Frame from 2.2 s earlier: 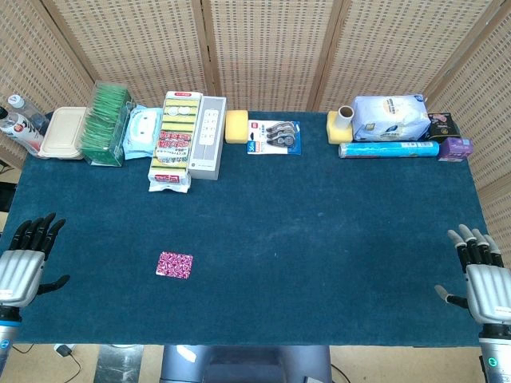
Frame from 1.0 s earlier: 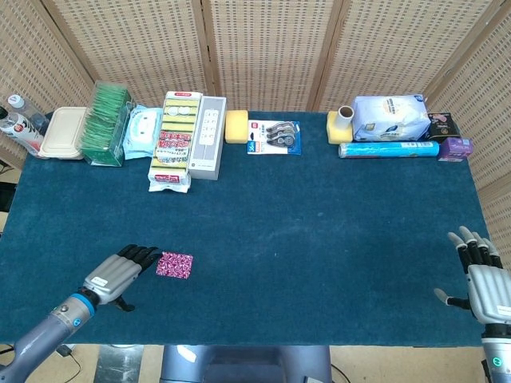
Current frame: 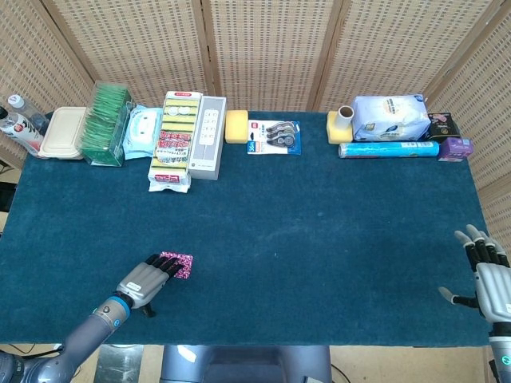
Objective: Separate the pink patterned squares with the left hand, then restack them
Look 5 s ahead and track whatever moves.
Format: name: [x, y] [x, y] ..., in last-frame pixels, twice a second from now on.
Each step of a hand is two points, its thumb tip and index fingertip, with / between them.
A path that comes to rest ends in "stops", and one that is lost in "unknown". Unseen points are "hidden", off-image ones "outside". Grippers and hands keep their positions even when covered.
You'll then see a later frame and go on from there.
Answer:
pink patterned square: [175, 265] [176, 264] [175, 263] [175, 263] [174, 262] [172, 259] [171, 259] [171, 259] [169, 257] [168, 256] [164, 253]
left robot hand: [154, 314]/[183, 266] [155, 314]/[183, 266] [158, 305]/[184, 256] [146, 303]/[176, 254] [146, 307]/[175, 260] [141, 302]/[167, 255] [139, 299]/[164, 251] [143, 307]/[172, 260] [137, 303]/[163, 255] stops

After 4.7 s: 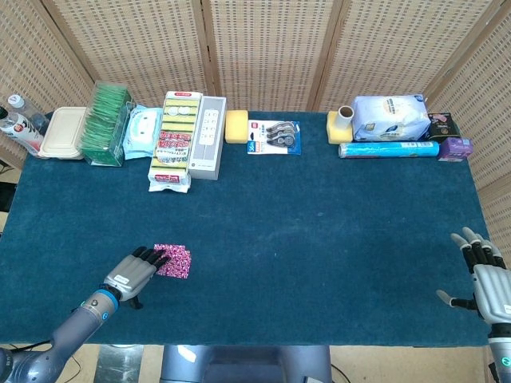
pink patterned square: [168, 256] [162, 252] [149, 245] [135, 240] [130, 238] stops
left robot hand: [141, 306]/[168, 259] [136, 304]/[161, 256] [127, 299]/[149, 250] [115, 292]/[134, 242] [118, 296]/[141, 245] [133, 309]/[160, 259] [140, 314]/[169, 265] [144, 312]/[172, 264] [147, 305]/[174, 257] [148, 310]/[177, 262] [150, 308]/[179, 261]
right robot hand: [438, 291]/[453, 235] [437, 293]/[452, 236] [435, 296]/[449, 238] [434, 298]/[448, 239] [437, 296]/[450, 239] [446, 287]/[466, 232] [449, 287]/[470, 232] [448, 289]/[468, 234] stops

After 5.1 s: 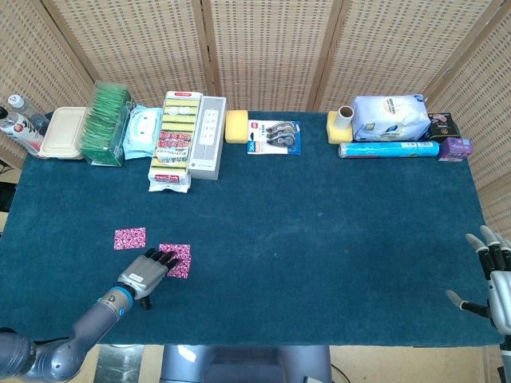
pink patterned square: [175, 255] [173, 251] [171, 247] [171, 245] [171, 244] [171, 243] [174, 240] [176, 237] stops
left robot hand: [150, 307]/[179, 260] [150, 301]/[177, 254] [150, 297]/[176, 250] [151, 293]/[175, 246] [151, 299]/[176, 251] [150, 299]/[175, 252] [156, 290]/[179, 244] [164, 286]/[188, 239] [168, 284]/[190, 241] [166, 285]/[184, 247] [171, 285]/[187, 250]

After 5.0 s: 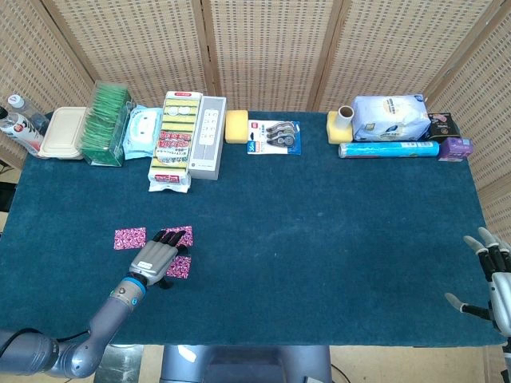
pink patterned square: [173, 266] [173, 266] [173, 266] [173, 266] [173, 267] [173, 267] [173, 267] [173, 268] [172, 267] [170, 259] [166, 245]
left robot hand: [171, 285]/[187, 250] [169, 282]/[183, 250] [164, 282]/[177, 249] [164, 282]/[176, 250] [164, 282]/[177, 251] [166, 280]/[177, 251] [167, 280]/[177, 251] [167, 280]/[177, 253] [166, 279]/[176, 252] [162, 273]/[172, 245] [161, 258]/[168, 231]

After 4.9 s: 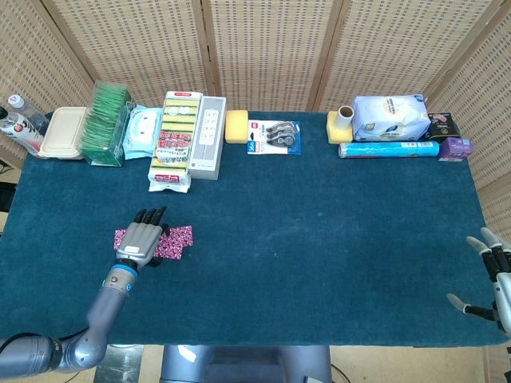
pink patterned square: [166, 247] [165, 236] [170, 236] [173, 237] stops
left robot hand: [161, 260]/[168, 233] [162, 249]/[166, 222] [167, 250]/[172, 223] [171, 252]/[175, 224] [172, 252]/[175, 223] [171, 252]/[174, 220] [160, 252]/[162, 220] [138, 255]/[138, 221] [132, 256]/[132, 223] stops

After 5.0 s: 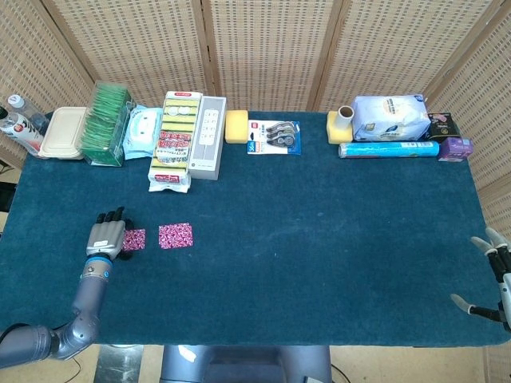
pink patterned square: [129, 240] [129, 240] [129, 241] [130, 240] [144, 236] [166, 232] [174, 234] stops
left robot hand: [131, 255]/[133, 227] [130, 255]/[132, 227] [130, 255]/[131, 228] [131, 254]/[133, 227] [143, 249]/[145, 223] [164, 246]/[167, 219] [172, 247]/[176, 221] [174, 247]/[176, 221] [175, 248]/[176, 221] [175, 249]/[177, 213] [164, 249]/[167, 202]

